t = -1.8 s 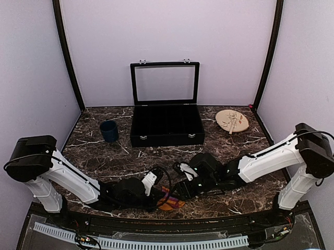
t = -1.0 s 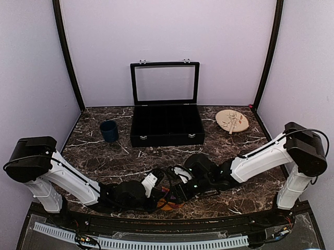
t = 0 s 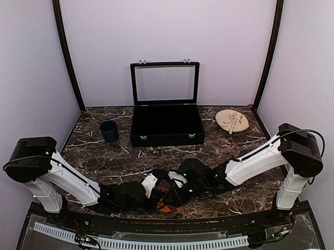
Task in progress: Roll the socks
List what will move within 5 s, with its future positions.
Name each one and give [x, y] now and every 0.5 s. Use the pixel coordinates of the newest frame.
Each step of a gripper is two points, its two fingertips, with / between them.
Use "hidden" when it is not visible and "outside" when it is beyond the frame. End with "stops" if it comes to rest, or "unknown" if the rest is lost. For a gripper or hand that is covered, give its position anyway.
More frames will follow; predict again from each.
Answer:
purple and orange striped socks: [169, 201] [167, 202] [165, 201] hidden hidden [152, 121] [153, 120] [157, 123] [160, 126] [161, 128] [163, 131]
robot's left gripper: [164, 193]/[164, 193] [158, 187]/[163, 190] [143, 180]/[150, 182] [133, 175]/[139, 176] [129, 171]/[136, 172] [126, 166]/[133, 167] [127, 163]/[135, 164] [123, 159]/[131, 160] stops
robot's right gripper: [165, 203]/[170, 199] [165, 203]/[167, 202] [166, 199]/[168, 198] [174, 187]/[176, 186] [166, 151]/[168, 149] [151, 122]/[152, 121] [150, 118]/[151, 117] [155, 122]/[157, 121] [156, 131]/[157, 131] [161, 133]/[162, 132] [164, 136]/[166, 135]

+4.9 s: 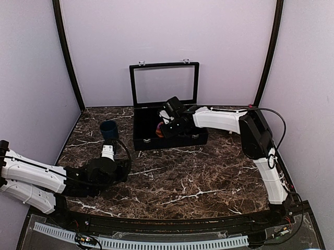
robot's right gripper: [164, 135]/[165, 134] [165, 140]/[166, 139] [165, 141]/[167, 140] [164, 141]/[165, 140] [163, 142]/[168, 138] [162, 142]/[168, 137] [162, 141]/[169, 136] [163, 141]/[170, 136] [163, 136]/[170, 132] [166, 129]/[169, 127] [168, 131]/[170, 130]

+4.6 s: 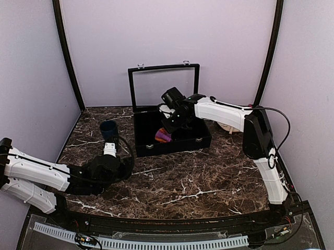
robot's right gripper: [167, 129]/[169, 128] [166, 132]/[168, 131] [164, 134]/[166, 133] [165, 135]/[166, 134] [166, 144]/[167, 143] [168, 143]/[170, 142] [166, 130]/[173, 126] [168, 127]/[175, 124] [165, 134]/[172, 131] [164, 135]/[170, 132] [165, 135]/[169, 134]

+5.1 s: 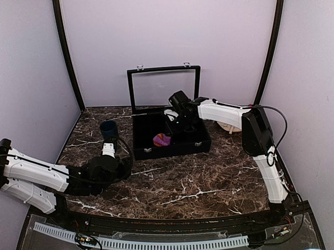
robot's right gripper: [166, 135]/[169, 134] [158, 142]/[162, 140] [159, 141]/[163, 139] [163, 143]/[167, 140] [162, 144]/[167, 141] [165, 138]/[174, 132] [164, 131]/[173, 125] [155, 138]/[164, 132] [157, 143]/[166, 137] [163, 142]/[168, 138] [162, 144]/[167, 141]

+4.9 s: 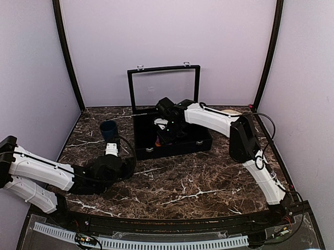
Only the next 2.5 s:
robot's left gripper: [121, 158]/[134, 158] [121, 158]/[134, 158] [120, 153]/[134, 153] [106, 131]/[125, 131] [90, 124]/[108, 123] [89, 127]/[107, 127]
robot's right gripper: [162, 144]/[167, 141] [160, 144]/[168, 139] [163, 132]/[173, 127] [188, 120]/[202, 115] [220, 123]/[238, 121] [224, 121]/[244, 120]

